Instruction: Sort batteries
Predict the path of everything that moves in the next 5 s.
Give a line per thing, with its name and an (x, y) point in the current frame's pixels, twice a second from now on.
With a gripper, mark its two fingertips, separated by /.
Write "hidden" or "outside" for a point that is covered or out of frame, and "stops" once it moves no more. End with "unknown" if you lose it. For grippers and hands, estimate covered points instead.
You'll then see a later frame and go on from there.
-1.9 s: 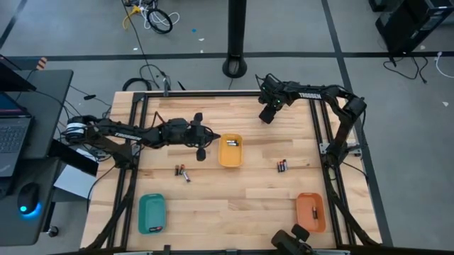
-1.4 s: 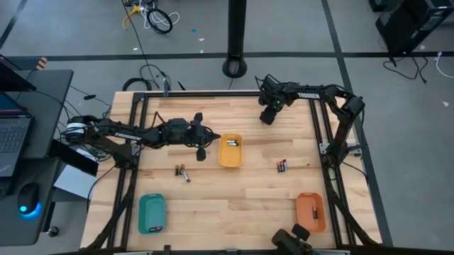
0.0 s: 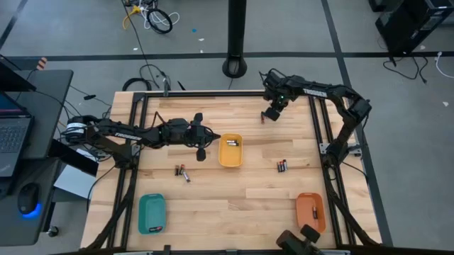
robot's left gripper: (221, 136)/(221, 136) (221, 136)/(221, 136) (221, 135)/(221, 135) (220, 127)/(221, 127) (220, 126)/(220, 126) (220, 126)/(220, 126) (221, 128)/(221, 128) (220, 132)/(220, 132) (220, 135)/(220, 135) (208, 131)/(208, 131) (184, 118)/(184, 118)
robot's right gripper: (276, 109)/(277, 107) (284, 128)/(285, 127) (297, 182)/(299, 180) (310, 211)/(312, 210) (303, 216)/(306, 215) (305, 214)/(308, 214) (307, 218)/(311, 217) (315, 193)/(316, 192) (292, 171)/(293, 170) (272, 149)/(272, 149) (266, 144)/(266, 143)

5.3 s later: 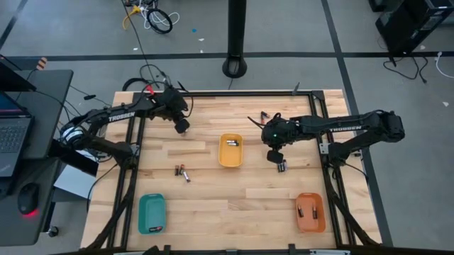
robot's left gripper: (184, 115)/(185, 117) (180, 117)/(183, 123) (179, 119)/(182, 124) (180, 121)/(181, 122) (185, 109)/(186, 111) (211, 120)/(211, 122) (227, 138)/(227, 140) (228, 146)/(227, 147) stops

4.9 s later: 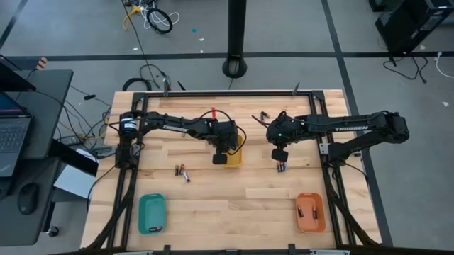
robot's left gripper: (229, 147)/(229, 149) (231, 148)/(231, 150) (233, 148)/(233, 151) (234, 147)/(234, 151) (239, 141)/(239, 141) (224, 137)/(224, 137) stops
robot's right gripper: (271, 141)/(271, 140) (270, 141)/(271, 140) (271, 141)/(271, 140) (268, 141)/(268, 140) (263, 143)/(263, 143) (275, 163)/(275, 160) (282, 173)/(284, 159) (284, 176)/(283, 160) (283, 176)/(281, 160) stops

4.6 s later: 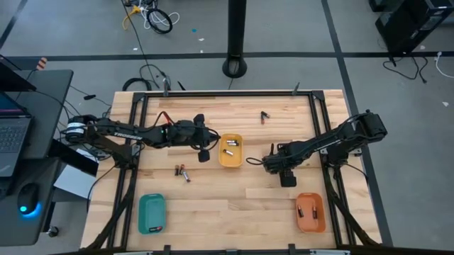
black and red battery: hidden hidden hidden (257, 139) (246, 135) (244, 135) stops
robot's left gripper: (221, 137)/(221, 138) (221, 137)/(221, 138) (223, 139)/(223, 139) (233, 136)/(234, 139) (239, 130)/(241, 137) (244, 131)/(245, 139) stops
robot's right gripper: (283, 173)/(282, 163) (284, 173)/(283, 164) (273, 165)/(273, 155) (250, 143)/(251, 133) (244, 142)/(245, 131) stops

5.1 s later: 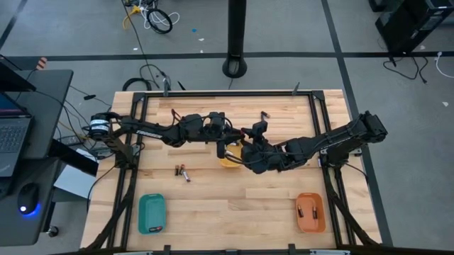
robot's left gripper: (245, 134)/(245, 136) (244, 133)/(244, 135) (238, 130)/(239, 132) (217, 135)/(217, 137) (196, 161)/(196, 163) (173, 191)/(173, 193) (154, 208)/(154, 211) (155, 209)/(155, 211) (154, 208)/(154, 211) (153, 208)/(153, 213) (167, 199)/(167, 199)
robot's right gripper: (242, 140)/(242, 130) (240, 140)/(243, 128) (247, 132)/(249, 124) (239, 139)/(239, 139) (233, 151)/(233, 151) (231, 148)/(231, 148) (230, 144)/(230, 144) (230, 144)/(230, 144) (230, 143)/(230, 143) (231, 143)/(231, 142) (241, 137)/(241, 137)

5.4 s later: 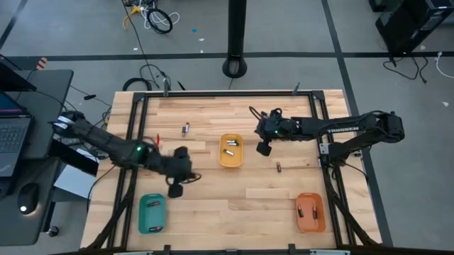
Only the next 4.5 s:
black and copper battery: (184, 131) (184, 131) hidden hidden hidden (184, 131) (184, 131) (184, 131) (180, 130) (170, 130)
robot's left gripper: (196, 177)/(196, 177) (211, 161)/(211, 161) (199, 135)/(199, 135) (189, 125)/(192, 128) (189, 126)/(193, 131) (186, 122)/(191, 126) (186, 121)/(191, 125) (185, 122)/(190, 126) (189, 124)/(191, 125) (200, 122)/(200, 122)
robot's right gripper: (255, 132)/(255, 132) (270, 147)/(270, 147) (264, 151)/(264, 150) stops

